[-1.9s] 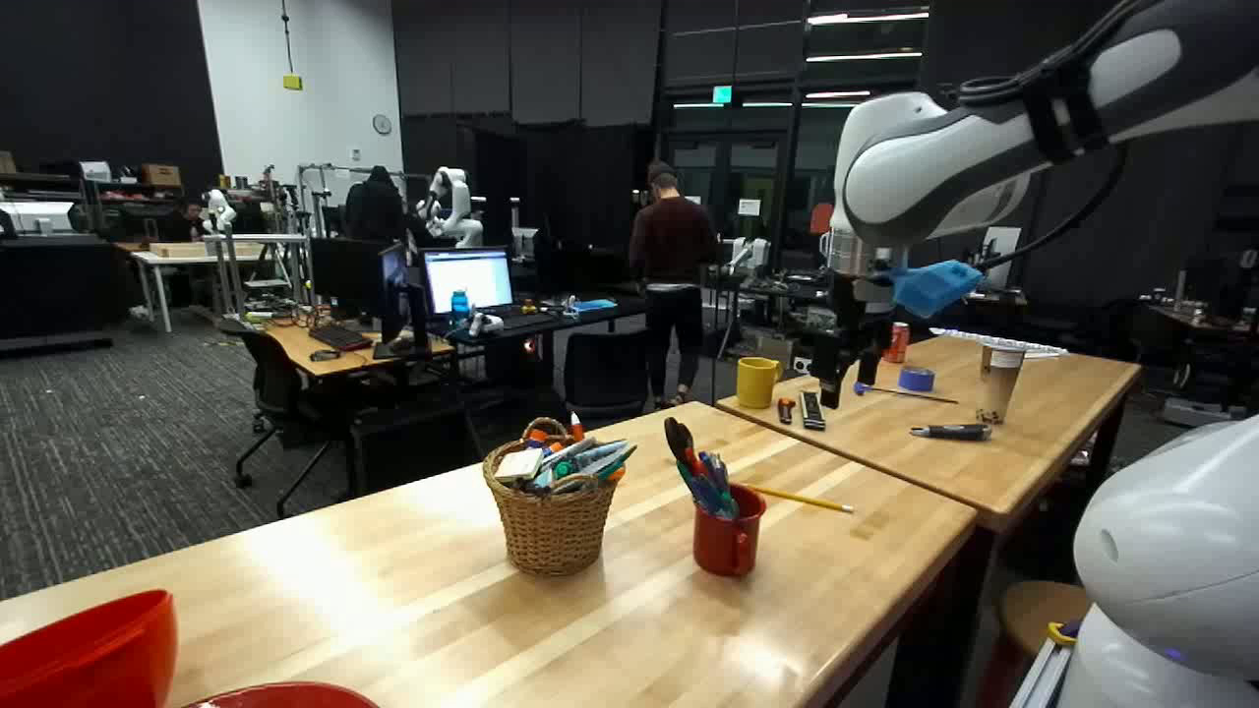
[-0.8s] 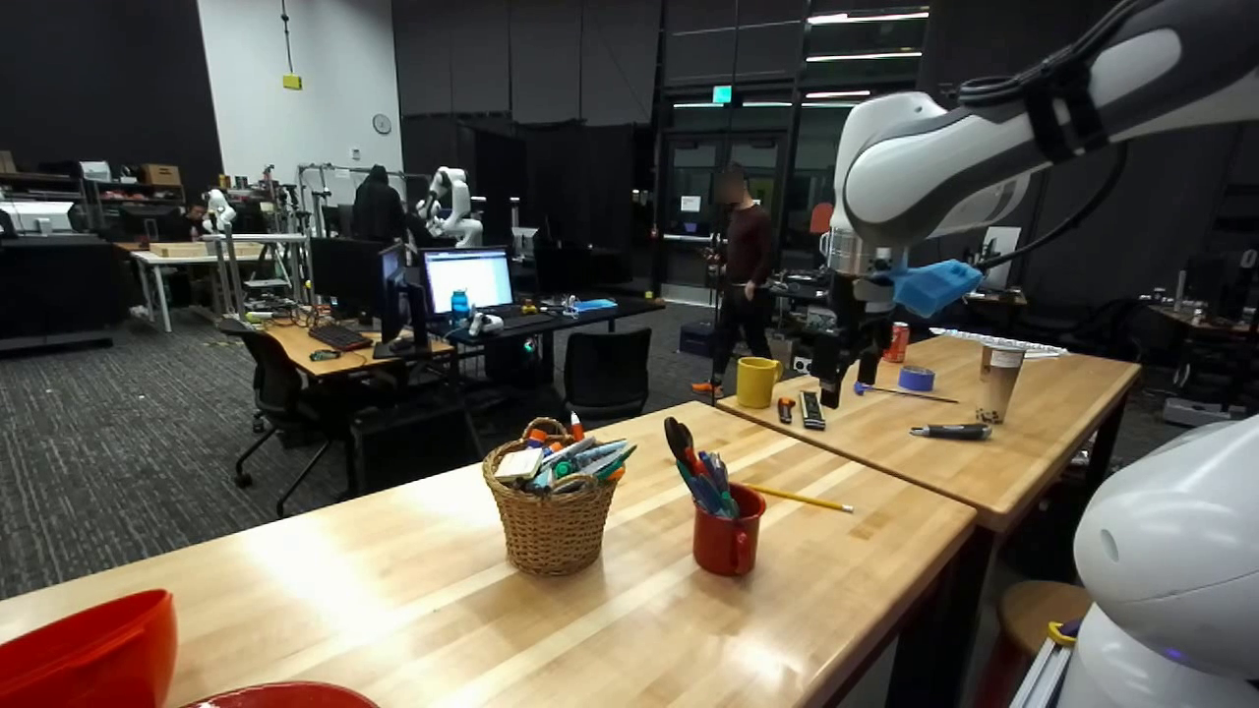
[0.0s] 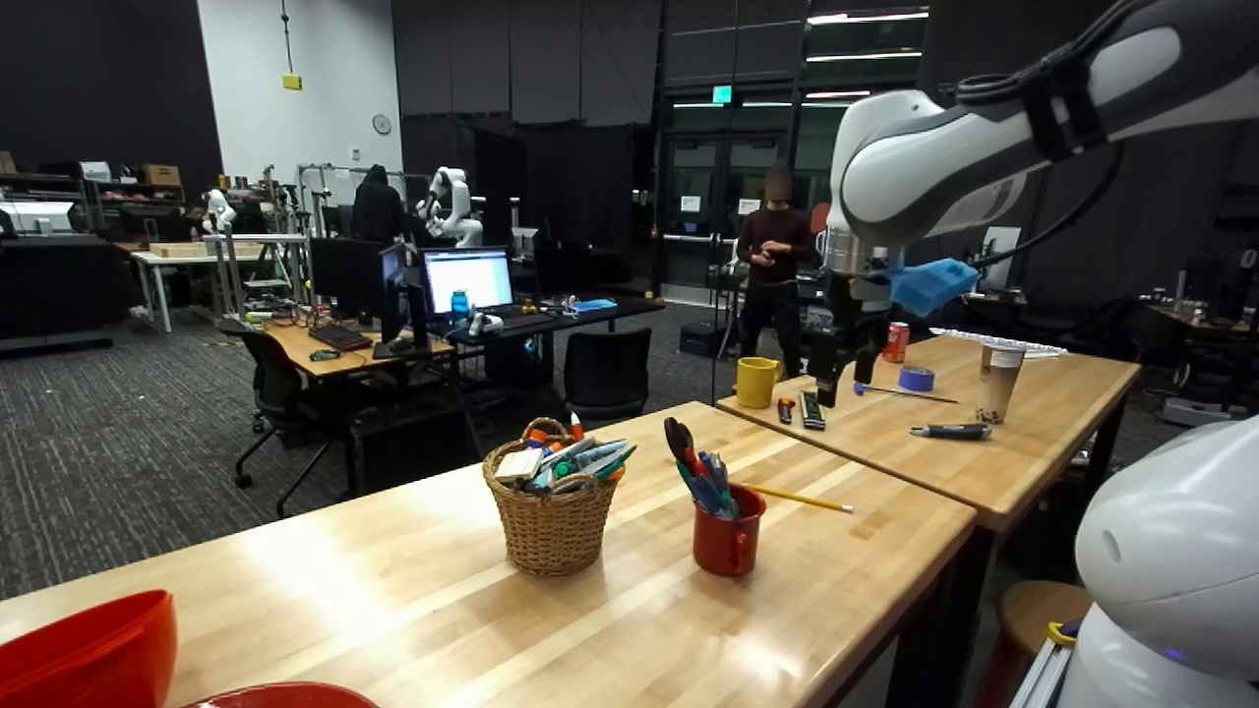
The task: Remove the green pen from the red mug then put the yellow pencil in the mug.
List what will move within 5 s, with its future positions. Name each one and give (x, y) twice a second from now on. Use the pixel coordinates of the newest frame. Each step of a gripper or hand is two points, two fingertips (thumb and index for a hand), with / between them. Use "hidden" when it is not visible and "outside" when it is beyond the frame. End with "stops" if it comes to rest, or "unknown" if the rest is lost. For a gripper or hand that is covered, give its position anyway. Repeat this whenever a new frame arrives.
human hand on the left: (763, 256)/(771, 260) outside (888, 312)/(891, 321) (922, 323)/(918, 334) (885, 323)/(879, 332) outside outside outside (551, 224)/(563, 201) outside outside
human hand on the right: (767, 242)/(761, 246) outside (917, 299)/(923, 305) outside (1013, 323)/(1019, 332) outside outside (644, 314)/(640, 323) (558, 339)/(556, 350) (492, 360)/(494, 374) outside
gripper: (860, 384)/(826, 407) (825, 371)/(792, 392) (810, 385)/(775, 407) (816, 406)/(783, 433) (803, 435)/(773, 460) (785, 461)/(757, 488) (776, 471)/(747, 501) (774, 471)/(746, 501) (762, 474)/(732, 506) (753, 484)/(724, 516) (740, 503)/(728, 517)

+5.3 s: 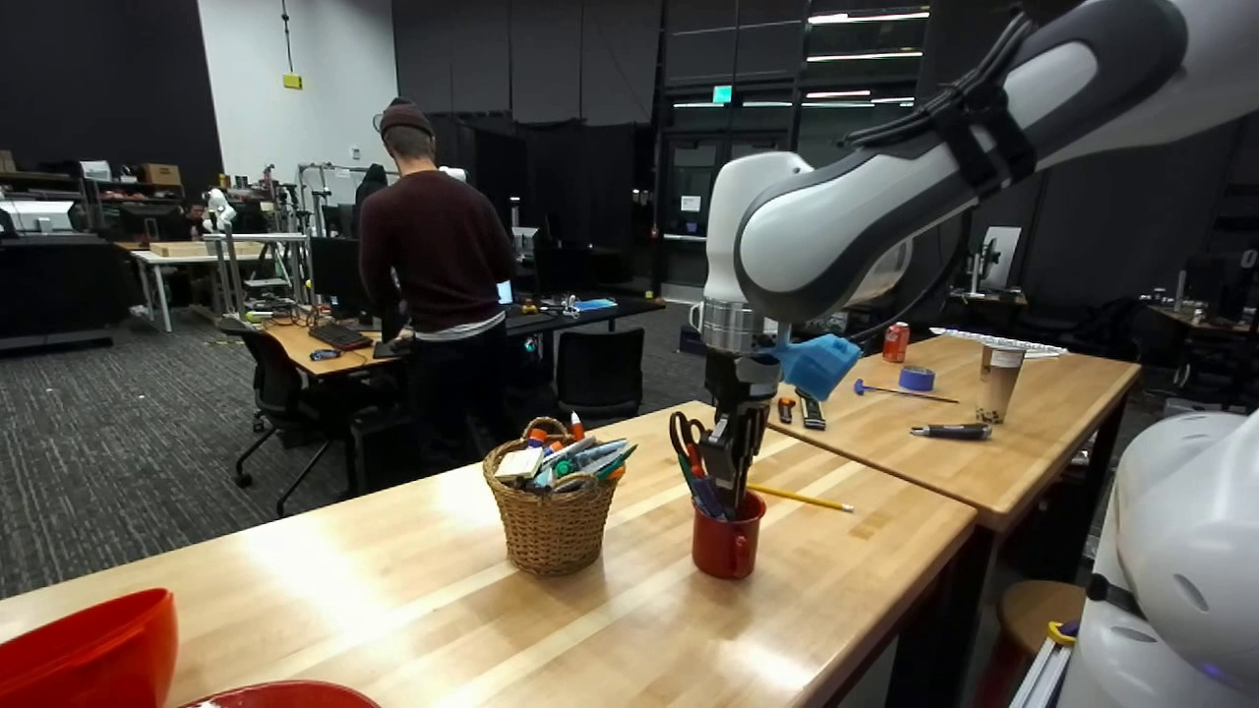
green pen: (728, 511) (732, 500) (738, 474) (752, 424) (780, 405) (805, 433) (824, 475) (826, 512) (800, 538) (787, 549) (787, 549)
teal water bottle: hidden hidden (447, 338) (447, 396) (376, 464) (303, 492) hidden hidden hidden hidden hidden
human hand on the right: outside outside (443, 299)/(449, 307) (436, 355)/(442, 365) (352, 416)/(362, 427) (273, 439)/(285, 450) outside outside outside outside outside
gripper: (734, 499)/(727, 507) (728, 471)/(724, 474) (728, 438)/(724, 441) (746, 378)/(742, 381) (775, 353)/(771, 356) (795, 398)/(791, 401) (809, 437)/(805, 440) (812, 463)/(808, 466) (803, 461)/(786, 476) (802, 441)/(767, 468) (800, 437)/(766, 464)

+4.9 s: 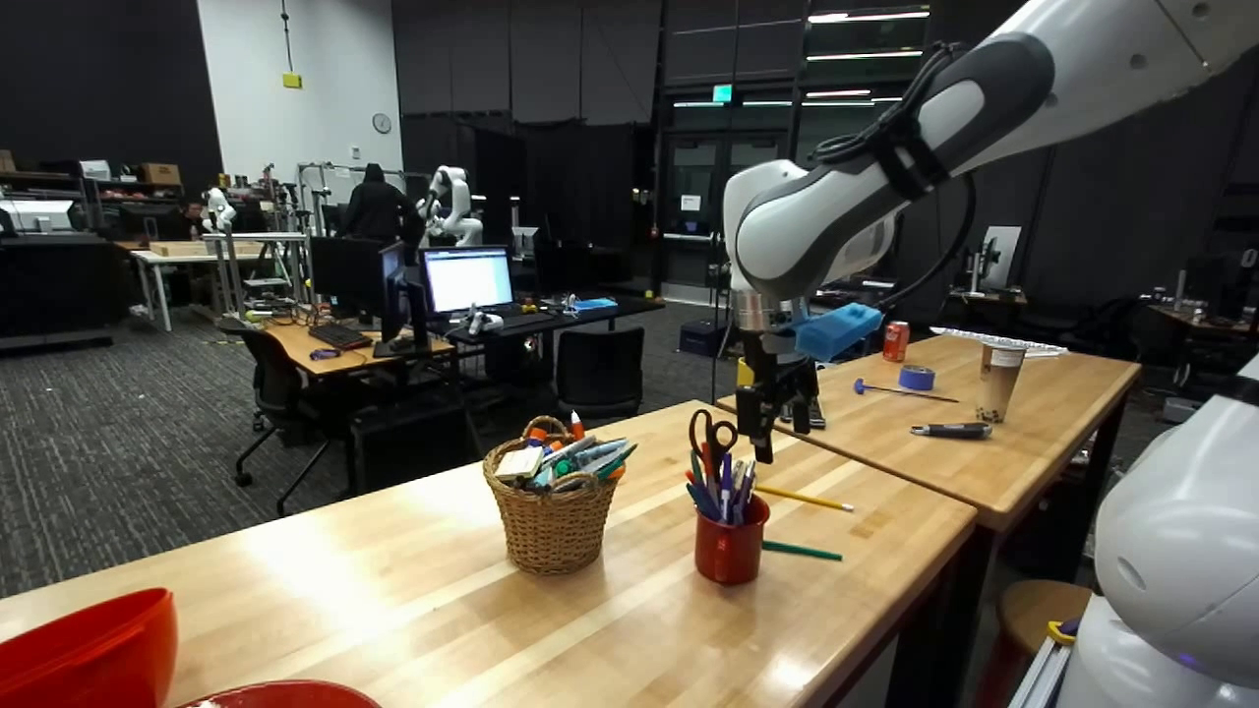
gripper: (800, 436)/(766, 463) (801, 434)/(770, 462) (796, 416)/(781, 438) (776, 427)/(762, 446) (770, 434)/(755, 452) (769, 434)/(754, 453) (748, 446)/(734, 467) (746, 441)/(731, 461) (757, 448)/(742, 467) (767, 450)/(751, 468) (765, 456)/(751, 473)

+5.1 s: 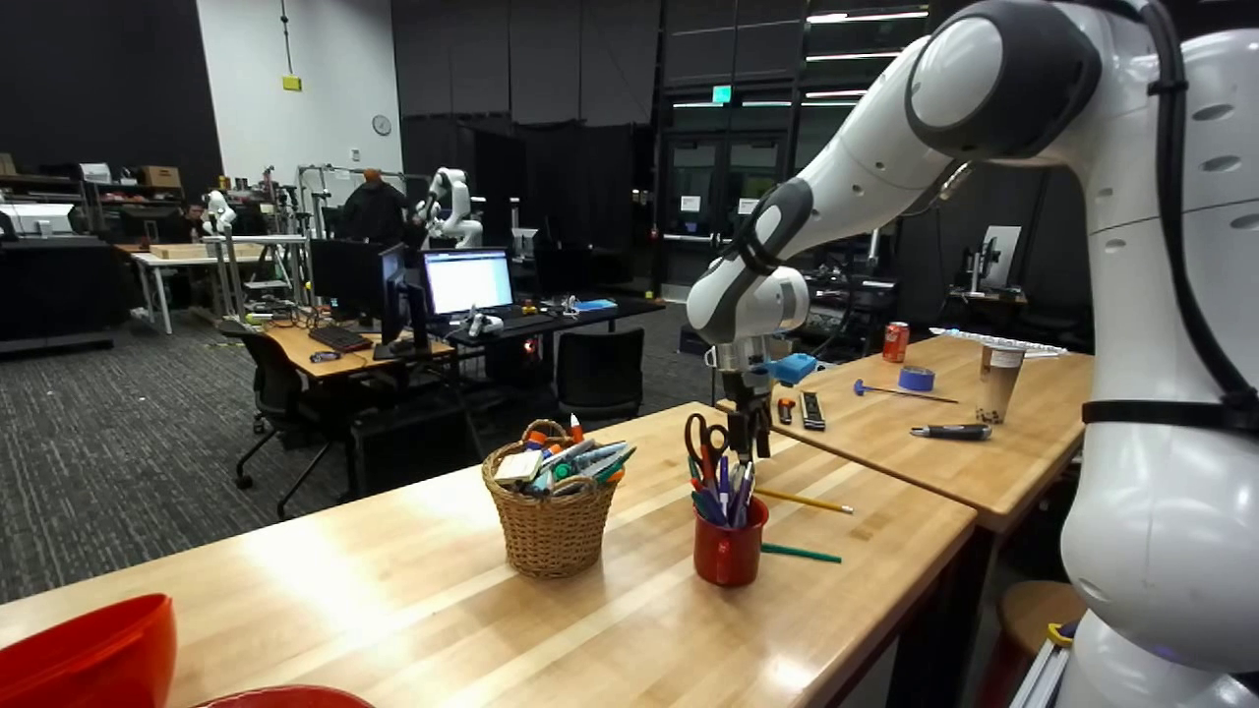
yellow pencil: (795, 498) (795, 498) (795, 498) (795, 498) (795, 496) (795, 494) (800, 485) (809, 460) (813, 457) (794, 461) (724, 452)
gripper: (765, 458)/(750, 474) (765, 466)/(750, 480) (759, 471)/(745, 487) (758, 471)/(744, 491) (758, 471)/(747, 486) (750, 479)/(748, 481) (753, 476)/(751, 478) (760, 447)/(759, 449) (761, 448)/(760, 450) (751, 448)/(750, 450) (668, 434)/(666, 435)

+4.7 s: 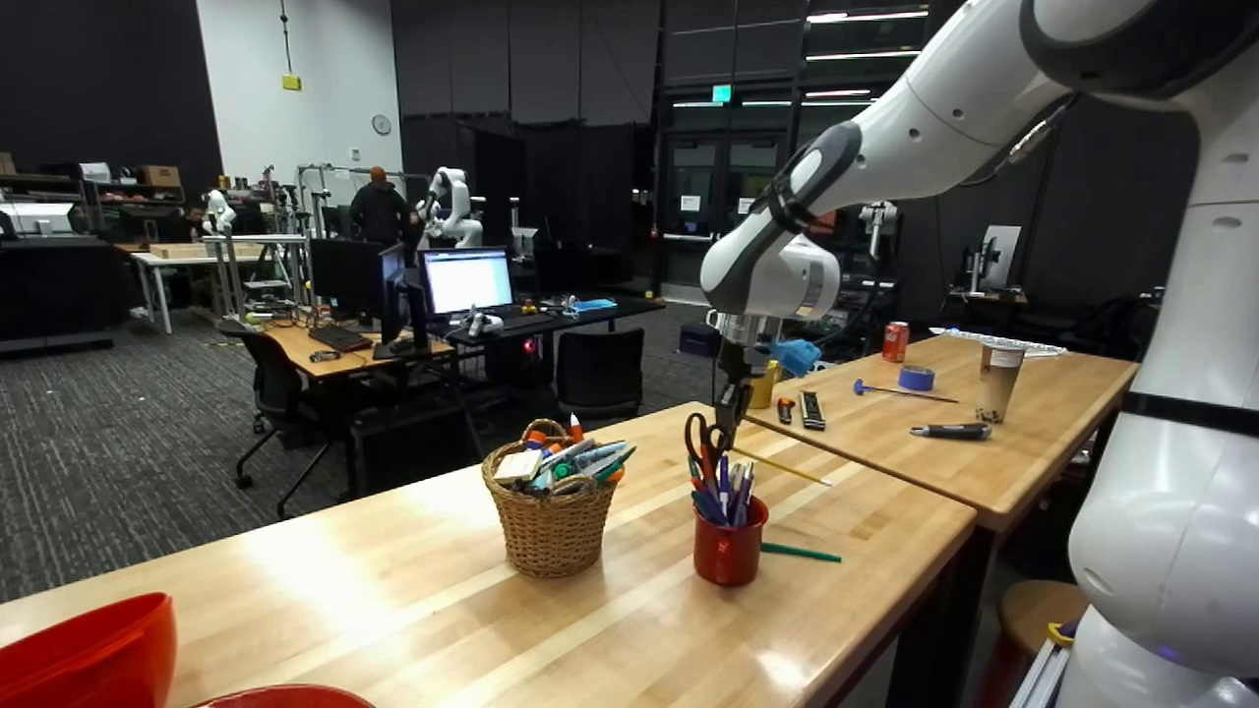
yellow pencil: (777, 464) (698, 446) (673, 398) (653, 348) (674, 355) (686, 354) (700, 380) (707, 402) (706, 415) (704, 436) (704, 459)
gripper: (725, 448)/(724, 449) (651, 415)/(649, 416) (613, 349)/(611, 351) (617, 298)/(615, 299) (638, 298)/(636, 300) (655, 297)/(653, 298) (667, 315)/(665, 315) (676, 345)/(674, 345) (675, 356)/(674, 355) (673, 378)/(672, 378) (669, 402)/(668, 402)

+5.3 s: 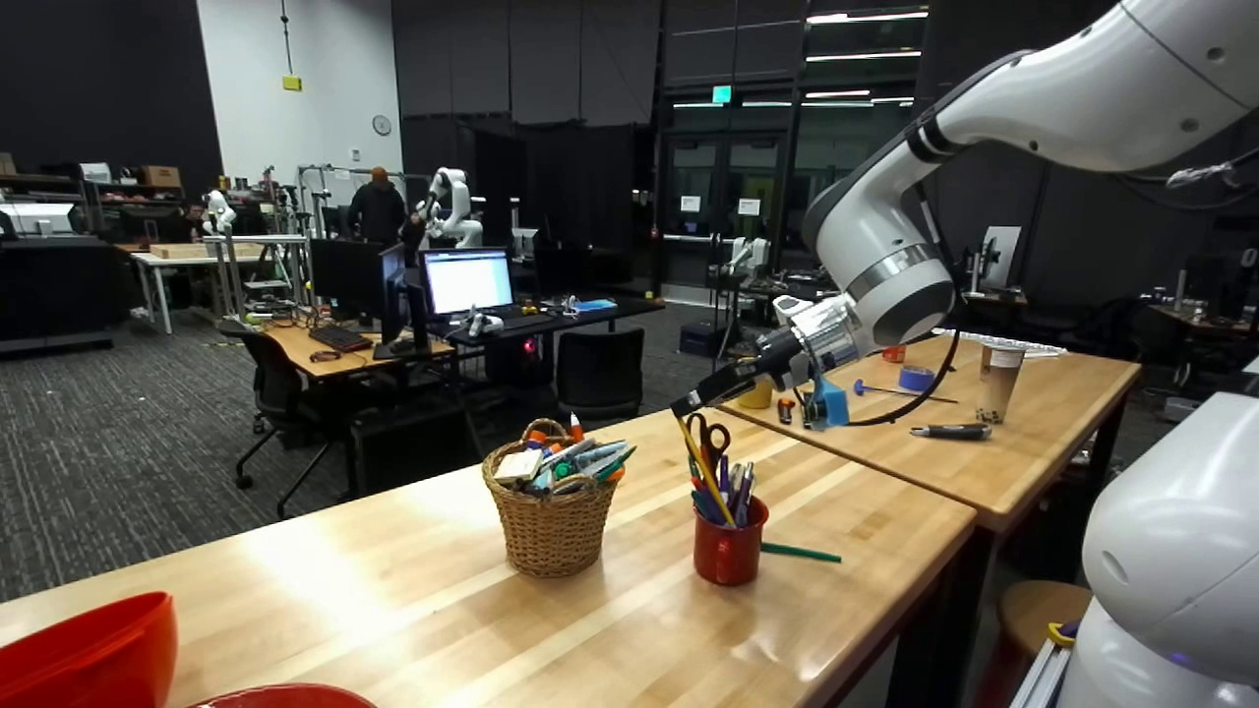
red mug: (730, 541) (724, 538) (718, 533) (716, 531) stops
gripper: (671, 414)/(670, 413) (671, 425)/(671, 424) (670, 428)/(670, 427) (669, 420)/(669, 420) (675, 420)/(674, 416) (676, 412)/(679, 406) (669, 376)/(675, 375) (669, 343)/(656, 357) (665, 341)/(643, 368) (695, 323)/(670, 354) (707, 335)/(684, 367)

